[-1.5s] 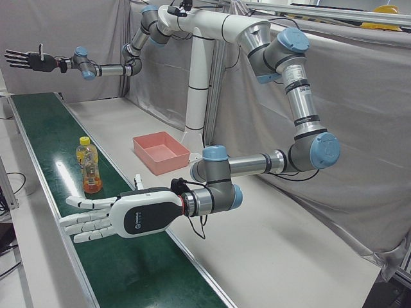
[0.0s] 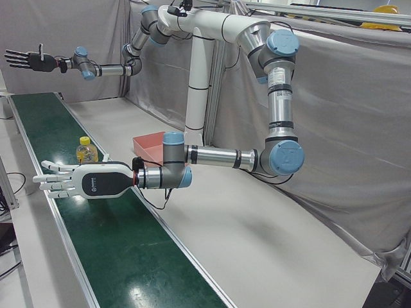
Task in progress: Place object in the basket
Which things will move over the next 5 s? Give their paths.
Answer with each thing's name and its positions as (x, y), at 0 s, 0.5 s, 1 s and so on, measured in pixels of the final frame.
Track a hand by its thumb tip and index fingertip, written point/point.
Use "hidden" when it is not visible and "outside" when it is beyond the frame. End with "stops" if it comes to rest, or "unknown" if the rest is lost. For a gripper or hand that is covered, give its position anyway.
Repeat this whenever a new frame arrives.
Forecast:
orange drink bottle with yellow cap: (89, 167) (88, 167) (87, 168) (89, 162) (91, 153) (108, 141) (130, 129) (146, 133) (159, 137) (160, 139) (164, 146)
right robot hand: (107, 155)/(42, 164) (102, 155)/(50, 165) (98, 155)/(57, 166) (98, 149)/(65, 158) (100, 141)/(73, 147) (114, 132)/(92, 136) (134, 123)/(116, 125) (149, 127)/(134, 131) (162, 130)/(148, 136) (165, 132)/(146, 139) (170, 127)/(144, 137)

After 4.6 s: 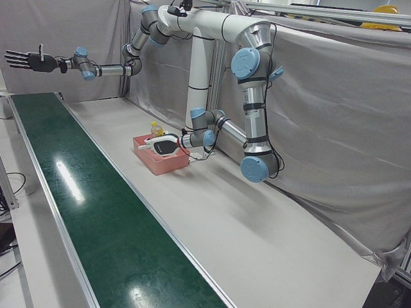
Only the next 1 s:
orange drink bottle with yellow cap: (161, 140) (166, 148) (171, 156)
right robot hand: (166, 132)/(146, 140) (171, 126)/(143, 136) (175, 120)/(140, 132)

